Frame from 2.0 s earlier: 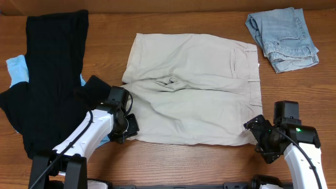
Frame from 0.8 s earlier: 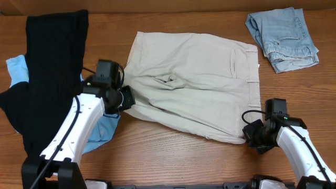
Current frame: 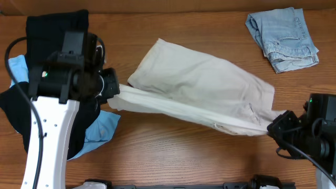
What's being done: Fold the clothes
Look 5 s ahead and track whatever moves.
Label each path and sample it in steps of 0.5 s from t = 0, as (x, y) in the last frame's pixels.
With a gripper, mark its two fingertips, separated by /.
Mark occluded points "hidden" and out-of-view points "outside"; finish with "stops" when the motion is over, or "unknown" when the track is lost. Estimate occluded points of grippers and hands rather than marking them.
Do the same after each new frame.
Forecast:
beige shorts: (198, 92) (195, 93) (195, 91) (196, 91) (197, 91) (197, 91) (197, 91) (197, 91) (194, 87) (184, 80) (203, 80)
robot's left gripper: (112, 89)/(112, 89) (122, 72)/(122, 72) (146, 45)/(146, 45) (139, 39)/(161, 38) (123, 38)/(148, 39) (120, 38)/(144, 39) (112, 41)/(136, 41) (113, 43)/(137, 44) (113, 44)/(137, 44) (113, 46)/(137, 46) (123, 47)/(145, 47)
robot's right gripper: (271, 128)/(271, 129) (269, 119)/(270, 119) (262, 99)/(262, 99) (255, 85)/(272, 103) (266, 90)/(285, 109) (266, 96)/(283, 116) (271, 75)/(289, 93) (251, 106)/(271, 122) (246, 103)/(262, 119) (240, 97)/(241, 97) (264, 81)/(264, 81)

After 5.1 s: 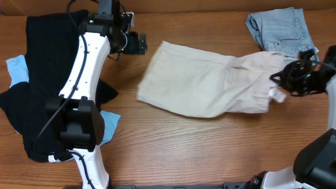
beige shorts: (209, 80) (212, 82) (215, 84) (216, 85) (215, 83) (218, 82) (201, 79) (187, 76) (179, 72) (174, 72) (173, 76)
robot's left gripper: (126, 48)/(148, 48) (168, 63)/(168, 63) (171, 71)/(171, 71) (171, 71)/(171, 71) (171, 71)/(171, 71) (171, 75)/(171, 75) (172, 75)/(172, 75) (171, 76)/(171, 76) (148, 68)/(154, 67) (122, 40)/(131, 39) (121, 41)/(129, 39)
robot's right gripper: (272, 78)/(272, 78) (262, 76)/(277, 88) (265, 84)/(284, 99) (262, 96)/(281, 110) (261, 98)/(262, 99) (273, 96)/(274, 97) (237, 72)/(238, 73) (194, 69)/(195, 69) (192, 68)/(193, 68) (153, 74)/(169, 74) (174, 80)/(187, 83)

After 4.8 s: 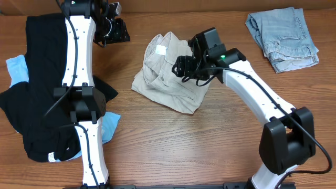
beige shorts: (172, 74) (177, 80) (199, 75) (220, 68) (223, 68) (223, 68) (223, 69) (221, 68) (220, 68) (215, 72) (216, 84)
robot's right gripper: (173, 71)/(188, 74) (178, 97)/(192, 100) (200, 90)/(219, 92) (220, 57)/(240, 65) (199, 69)/(221, 74) (220, 83)/(238, 94) (221, 87)/(242, 97) (219, 83)/(239, 89) (219, 43)/(235, 49) (208, 58)/(223, 62) (198, 92)/(220, 91)

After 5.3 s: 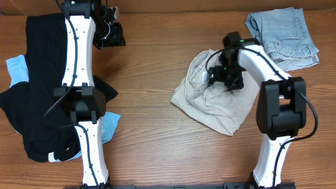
beige shorts: (216, 93) (184, 68) (175, 62) (175, 63) (166, 68) (159, 72) (159, 72) (159, 72) (147, 76) (171, 67) (209, 54)
robot's right gripper: (209, 85)/(228, 88) (179, 47)/(193, 60) (199, 58)/(217, 69) (206, 75)/(206, 76) (178, 85)/(179, 85) (181, 64)/(202, 70) (186, 61)/(203, 60) (178, 62)/(192, 63) (157, 66)/(159, 66) (183, 49)/(183, 50) (229, 32)/(230, 32)

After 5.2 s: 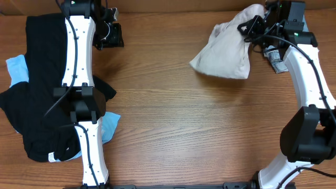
beige shorts: (227, 48) (244, 9) (273, 6) (280, 23) (279, 39) (280, 39) (282, 41) (287, 42) stops
robot's left gripper: (116, 46)/(124, 45) (116, 45)/(124, 44) (116, 45)/(124, 44) (118, 42)/(126, 41) (123, 42)/(132, 42) (123, 42)/(132, 41) (120, 39)/(135, 38) (116, 38)/(139, 37) stops
robot's right gripper: (240, 27)/(241, 27) outside outside (300, 9)/(301, 9) (300, 38)/(310, 56) (317, 4)/(321, 5) (281, 36)/(286, 37) (297, 17)/(315, 30) outside outside outside

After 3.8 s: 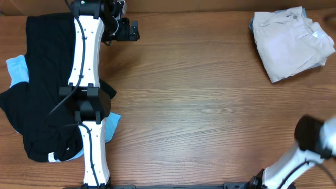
robot's left gripper: (116, 38)/(139, 37) (116, 38)/(139, 37) (116, 38)/(139, 37) (116, 38)/(139, 37) (116, 38)/(139, 37) (116, 38)/(139, 37) (116, 38)/(139, 37) (111, 29)/(136, 28) (78, 51)/(112, 53) (83, 80)/(114, 83) (85, 103)/(114, 105)
robot's right gripper: outside outside outside (257, 56)/(290, 54) (235, 106)/(259, 104) stops

